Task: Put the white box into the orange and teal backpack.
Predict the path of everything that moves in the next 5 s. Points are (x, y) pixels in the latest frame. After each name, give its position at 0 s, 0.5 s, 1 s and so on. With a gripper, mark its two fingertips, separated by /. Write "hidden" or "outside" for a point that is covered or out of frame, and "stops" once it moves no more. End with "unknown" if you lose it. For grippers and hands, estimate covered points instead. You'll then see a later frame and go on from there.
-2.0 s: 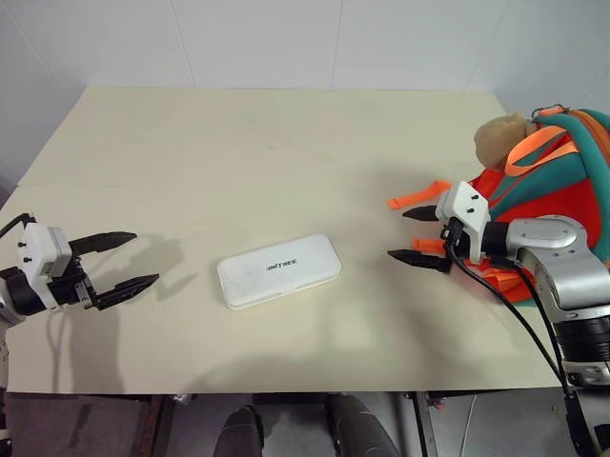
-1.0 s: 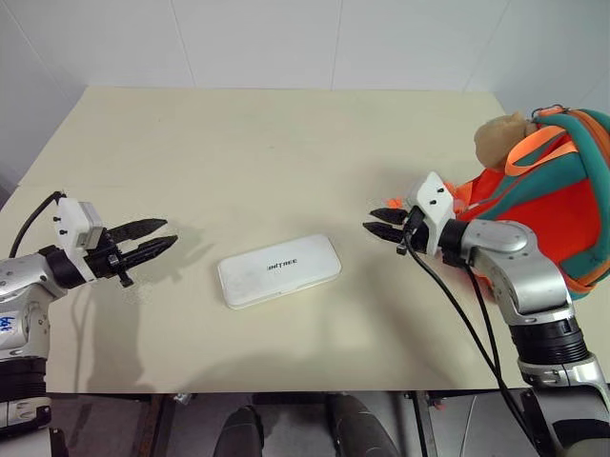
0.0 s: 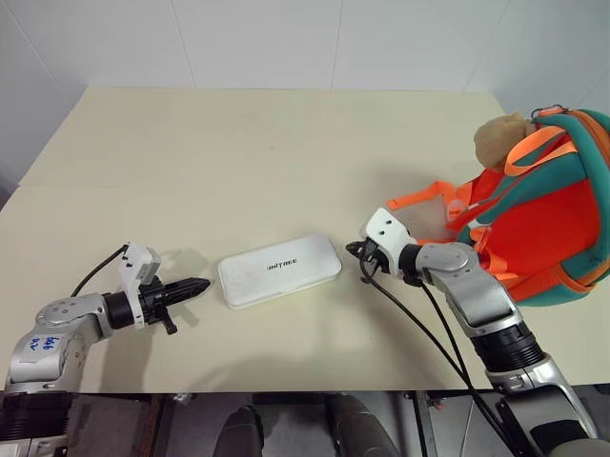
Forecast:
white box: (279, 271) (287, 270) (287, 278) (293, 292) (297, 295) stops
left gripper: (210, 281)/(211, 284) (228, 276)/(229, 279) (226, 278)/(226, 281) (232, 284)/(232, 287) (232, 291)/(232, 294) (200, 242)/(208, 250) (190, 226)/(207, 238) (191, 230)/(212, 242) (193, 233)/(217, 246) (213, 271)/(221, 267) (227, 282)/(235, 272)
right gripper: (347, 246)/(345, 248) (344, 252)/(343, 254) (347, 267)/(346, 270) (357, 289)/(356, 292) (361, 293)/(360, 295) (383, 257)/(380, 264) (383, 245)/(375, 265) (378, 253)/(369, 283) (374, 261)/(362, 300) (369, 260)/(359, 299) (368, 261)/(359, 299)

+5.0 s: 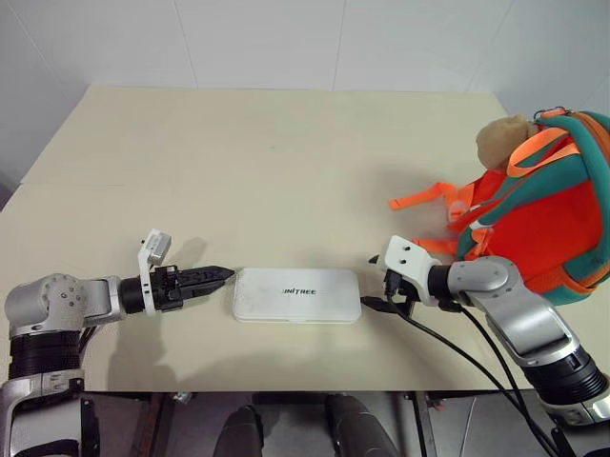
white box: (297, 295) (297, 294) (297, 298) (296, 304) (295, 305) (295, 296) (295, 293) (288, 276) (269, 232) (270, 171) (284, 176)
tan plush zipper charm: (503, 143) (508, 146) (506, 145) (504, 143) (508, 146) (510, 147) (510, 147) (510, 147) (511, 147) (517, 149) (517, 149)
left gripper: (227, 282)/(235, 272) (240, 282)/(254, 267) (235, 293)/(245, 280) (226, 307)/(235, 296) (232, 315)/(239, 302) (248, 301)/(256, 284) (252, 293)/(259, 278) (246, 279)/(253, 265) (229, 242)/(235, 230) (230, 193)/(236, 180) (241, 190)/(249, 183)
right gripper: (368, 261)/(359, 299) (368, 261)/(359, 299) (368, 262)/(359, 300) (368, 263)/(359, 301) (367, 264)/(357, 302) (366, 263)/(357, 302) (366, 263)/(357, 301) (366, 258)/(354, 296) (372, 240)/(354, 274) (386, 218)/(355, 234) (441, 208)/(401, 216)

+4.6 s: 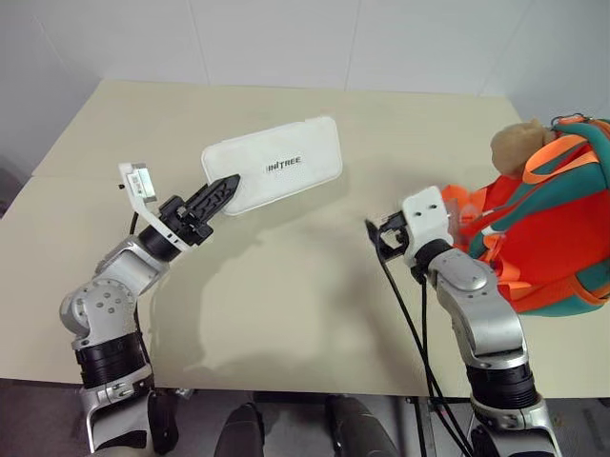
white box: (273, 166) (286, 179) (300, 193) (301, 200) (301, 204) (292, 196) (284, 189) (273, 183) (252, 176) (232, 174) (217, 174)
orange and teal backpack: (548, 218) (548, 218) (548, 218) (548, 218) (548, 217) (535, 212) (522, 206) (487, 202) (427, 220) (412, 233) (413, 233)
tan plush zipper charm: (517, 149) (517, 149) (517, 149) (517, 149) (517, 149) (487, 149) (456, 150) (403, 156) (341, 211) (337, 243) (344, 243)
left gripper: (234, 189)/(240, 175) (243, 190)/(251, 185) (252, 192)/(262, 195) (253, 195)/(264, 200) (254, 198)/(264, 206) (247, 192)/(257, 199) (240, 186)/(251, 192) (230, 180)/(242, 186) (210, 169)/(221, 178) (182, 166)/(194, 179) (157, 170)/(171, 185)
right gripper: (404, 208)/(366, 220) (450, 208)/(410, 216) (496, 208)/(454, 211) (505, 194)/(477, 199) (496, 178)/(484, 185) (465, 176)/(455, 182) (435, 174)/(426, 180) (390, 178)/(383, 185) (372, 246)/(371, 258) (386, 288)/(388, 300) (392, 285)/(395, 296)

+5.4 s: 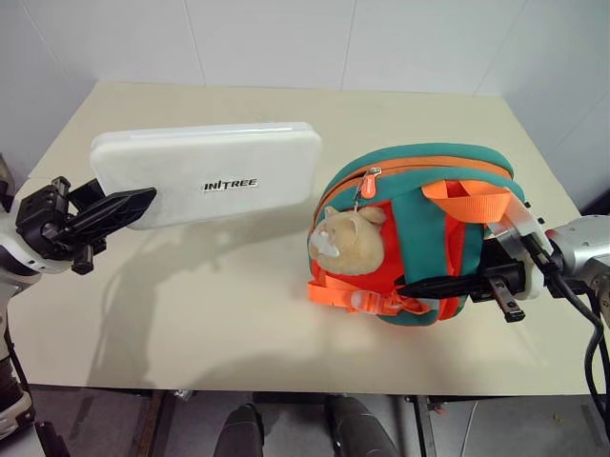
white box: (207, 175) (249, 194) (272, 194) (273, 174) (267, 164) (274, 160) (280, 189) hidden hidden hidden hidden
orange and teal backpack: (414, 230) (416, 228) (425, 227) (428, 222) (428, 228) (429, 231) (427, 229) (425, 226) (421, 224) (417, 222) (415, 221)
tan plush zipper charm: (347, 241) (355, 239) (362, 233) (357, 221) (357, 226) (355, 231) (354, 235) (351, 233) (345, 229) (338, 224) (337, 223)
left gripper: (141, 174)/(157, 191) (183, 188)/(196, 208) (212, 189)/(223, 211) (215, 172)/(227, 191) (209, 160)/(220, 181) (209, 154)/(221, 178) (223, 180)/(233, 203) (265, 186)/(273, 208) (323, 194)/(328, 214) (379, 200)/(383, 219) (347, 181)/(355, 213)
right gripper: (395, 280)/(397, 290) (389, 273)/(390, 283) (389, 270)/(389, 279) (387, 270)/(387, 279) (388, 278)/(389, 288) (390, 282)/(391, 292) (389, 275)/(390, 285) (385, 272)/(386, 282) (381, 269)/(381, 279) (377, 267)/(377, 276) (376, 266)/(376, 275)

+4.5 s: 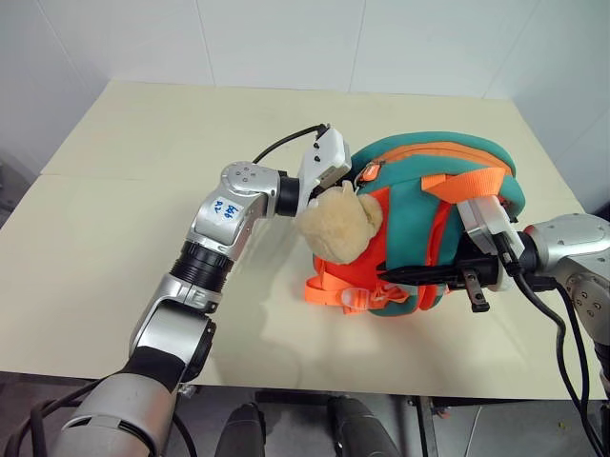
orange and teal backpack: (417, 222) (415, 221) (414, 221) (412, 221) (411, 215) (410, 220) (408, 224) (406, 228) (400, 228) (394, 225) (396, 224)
tan plush zipper charm: (338, 224) (337, 223) (335, 222) (335, 222) (333, 213) (321, 212) (303, 209) (281, 206) (267, 224) (256, 231) (264, 237)
left gripper: (379, 200)/(383, 219) (347, 181)/(355, 213) (314, 163)/(327, 207) (295, 158)/(310, 215) (319, 184)/(338, 237) (312, 181)/(329, 225) (294, 179)/(308, 211) (271, 176)/(283, 200) (264, 197)/(270, 220) (257, 209)/(259, 228) (251, 209)/(255, 235)
right gripper: (377, 267)/(377, 276) (376, 266)/(376, 275) (375, 265)/(375, 274) (372, 263)/(373, 273) (366, 251)/(365, 260) (369, 254)/(368, 262) (372, 257)/(370, 265) (375, 260)/(372, 268) (375, 258)/(372, 266) (374, 258)/(372, 266) (395, 257)/(391, 278)

